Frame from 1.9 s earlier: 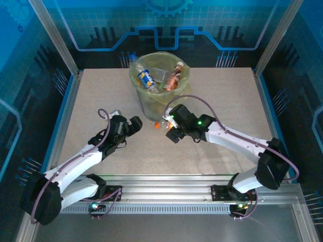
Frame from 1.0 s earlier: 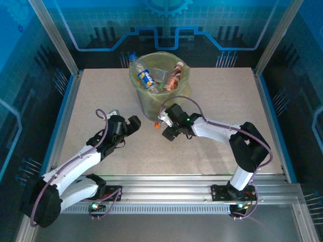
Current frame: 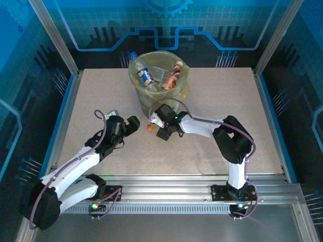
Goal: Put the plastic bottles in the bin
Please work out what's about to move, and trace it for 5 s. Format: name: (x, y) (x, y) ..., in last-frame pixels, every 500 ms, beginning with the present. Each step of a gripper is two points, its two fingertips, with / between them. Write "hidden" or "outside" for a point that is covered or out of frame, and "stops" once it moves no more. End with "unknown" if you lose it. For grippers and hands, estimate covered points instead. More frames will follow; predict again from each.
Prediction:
clear bottle with orange cap: (163, 127) (159, 132) (154, 135) (154, 136) (154, 136) (151, 121) (150, 93) (154, 64) (159, 54) (162, 56) (161, 59)
robot's left gripper: (121, 129)/(135, 120) (120, 130)/(134, 121) (114, 135)/(127, 124) stops
robot's right gripper: (162, 134)/(169, 120) (161, 139)/(167, 126) (157, 141)/(162, 125) (153, 139)/(157, 122) (155, 139)/(157, 129) (147, 131)/(150, 120) (146, 89)/(152, 77) (147, 60)/(154, 50) (152, 55)/(159, 45) (154, 61)/(161, 48) (151, 63)/(159, 48)

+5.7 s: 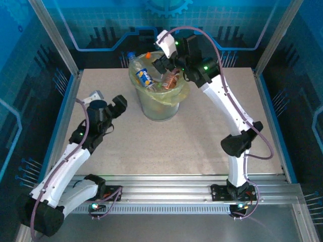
robot's left gripper: (107, 108)/(121, 98) (113, 66)/(124, 57) (124, 54)/(132, 47) (131, 51)/(137, 45) (140, 48)/(144, 44) (141, 52)/(147, 47) (133, 54)/(144, 46) (114, 55)/(126, 45) (95, 103)/(110, 94) (99, 118)/(115, 113) (103, 110)/(121, 109)
robot's right gripper: (156, 60)/(173, 44) (179, 78)/(199, 68) (196, 88)/(219, 83) (196, 90)/(219, 85) (195, 91)/(217, 86) (195, 91)/(217, 86) (195, 91)/(217, 86) (202, 94)/(224, 90) (217, 116)/(238, 114) (224, 124)/(244, 126) (219, 120)/(237, 122)

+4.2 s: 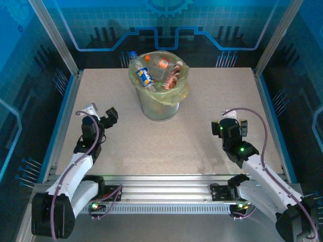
robot's left gripper: (95, 116)/(111, 109) (103, 114)/(120, 112) (104, 110)/(121, 109) (104, 109)/(121, 108) (103, 109)/(121, 108) (103, 114)/(121, 114) (103, 114)/(120, 113) (106, 112)/(123, 112) stops
robot's right gripper: (219, 121)/(239, 121) (223, 122)/(242, 124) (215, 118)/(233, 119) (211, 115)/(228, 114) (210, 114)/(227, 112) (210, 114)/(227, 112) (210, 114)/(227, 112) (208, 114)/(224, 112) (206, 115)/(222, 111) stops

